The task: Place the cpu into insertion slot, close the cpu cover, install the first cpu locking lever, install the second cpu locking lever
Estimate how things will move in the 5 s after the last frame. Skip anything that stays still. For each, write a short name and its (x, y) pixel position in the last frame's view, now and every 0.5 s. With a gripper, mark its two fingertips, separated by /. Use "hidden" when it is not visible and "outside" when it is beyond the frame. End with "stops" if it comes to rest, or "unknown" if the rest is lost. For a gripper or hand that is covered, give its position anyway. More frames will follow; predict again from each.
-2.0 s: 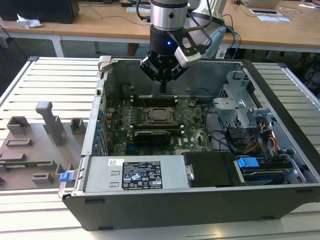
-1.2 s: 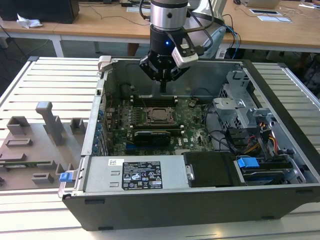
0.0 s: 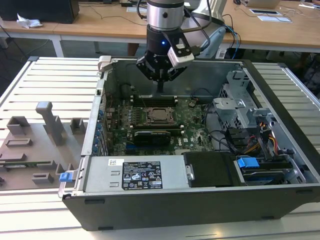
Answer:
gripper: (161, 92)/(160, 92) (156, 92)/(156, 92) (148, 92)/(148, 92) (143, 92)/(143, 92) (138, 93)/(138, 93) (135, 93)/(134, 93) (131, 93)/(131, 93) (127, 93)/(126, 93) (126, 92)/(126, 92) (128, 93)/(127, 93) (131, 93)/(131, 93)

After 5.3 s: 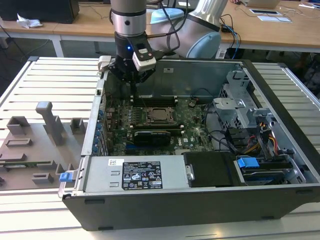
first metal CPU locking lever: (143, 101) (144, 101) (145, 101) (146, 101) (149, 102) (152, 102) (156, 103) stops
gripper: (133, 93)/(133, 93) (137, 94)/(137, 94) (140, 94)/(140, 94) (142, 94)/(142, 94) (144, 94)/(144, 94) (145, 95)/(145, 95) (147, 95)/(146, 95) (148, 95)/(148, 95) (148, 96)/(148, 96) (148, 99)/(148, 99) (148, 101)/(148, 101)

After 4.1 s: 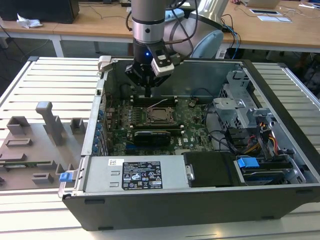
gripper: (148, 97)/(148, 97) (148, 99)/(148, 99) (148, 101)/(148, 101) (148, 102)/(148, 102) (148, 105)/(148, 105) (151, 105)/(151, 105) (156, 106)/(156, 106) (160, 106)/(160, 106) (163, 107)/(163, 107) stops

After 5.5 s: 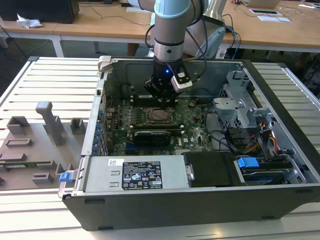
gripper: (164, 108)/(164, 108) (164, 105)/(164, 105) (164, 106)/(164, 106) (165, 113)/(165, 113) (166, 115)/(166, 115) (166, 111)/(166, 111) (167, 109)/(167, 109) (167, 106)/(167, 106) (167, 104)/(167, 104) stops

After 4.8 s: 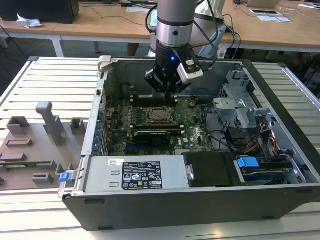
gripper: (167, 103)/(167, 103) (170, 103)/(170, 103) (174, 103)/(174, 103) (176, 104)/(176, 104) (177, 112)/(177, 112) (175, 112)/(175, 112) (168, 114)/(168, 114) (164, 116)/(164, 116) (161, 118)/(161, 118) (156, 122)/(156, 122) (151, 124)/(151, 124)

